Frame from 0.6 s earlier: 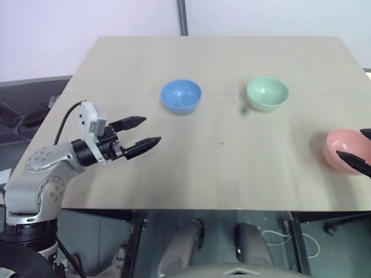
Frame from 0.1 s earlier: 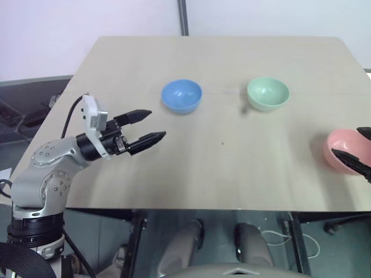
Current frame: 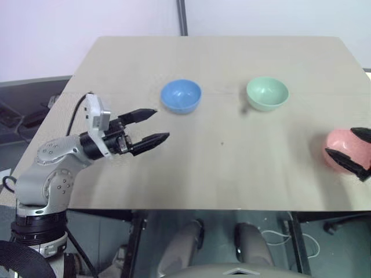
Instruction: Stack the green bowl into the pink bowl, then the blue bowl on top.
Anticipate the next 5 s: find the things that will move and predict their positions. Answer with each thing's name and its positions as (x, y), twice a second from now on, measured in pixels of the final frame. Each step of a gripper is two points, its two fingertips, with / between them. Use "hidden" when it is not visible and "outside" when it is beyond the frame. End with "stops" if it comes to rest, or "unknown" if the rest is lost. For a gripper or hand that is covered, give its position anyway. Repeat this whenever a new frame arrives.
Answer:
pink bowl: (348, 151) (348, 151) (348, 151) (346, 149) (313, 136) (289, 135) (265, 134) (245, 134) (240, 133) (236, 131) (235, 131)
green bowl: (267, 94) (267, 94) (267, 94) (267, 94) (265, 93) (265, 93) (264, 93) (262, 93) (254, 91) (261, 81) (247, 107)
blue bowl: (181, 96) (181, 96) (181, 96) (181, 96) (179, 96) (178, 96) (178, 96) (176, 96) (167, 98) (163, 98) (164, 98)
left gripper: (157, 111)/(170, 134) (169, 120)/(177, 149) (179, 127)/(183, 160) (178, 126)/(184, 158) (171, 126)/(179, 155) (168, 127)/(176, 156) (165, 129)/(174, 158) (162, 130)/(172, 159) (160, 132)/(172, 160) (158, 134)/(172, 163) (165, 126)/(178, 153)
right gripper: (350, 129)/(325, 149) (347, 135)/(319, 154) (344, 140)/(315, 159) (337, 143)/(314, 159) (303, 145)/(289, 151) (279, 142)/(268, 154) (256, 139)/(248, 157) (242, 128)/(237, 150) (263, 92)/(259, 112) (262, 94)/(259, 105) (247, 112)/(247, 128)

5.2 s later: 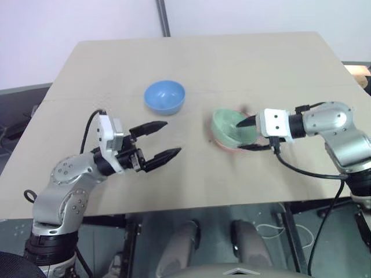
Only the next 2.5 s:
green bowl: (234, 129) (242, 127) (241, 127) (241, 127) (243, 127) (240, 126)
blue bowl: (165, 97) (173, 96) (167, 96) (225, 82) (245, 112) (241, 121)
left gripper: (168, 122)/(181, 148) (151, 85)/(166, 112) (172, 98)/(175, 114) (215, 96)/(221, 110) (241, 106)/(231, 130) (193, 93)/(201, 119)
right gripper: (235, 126)/(237, 147) (259, 100)/(245, 129) (256, 100)/(237, 125) (293, 111)/(270, 132) (309, 117)/(281, 136) (297, 115)/(275, 134)

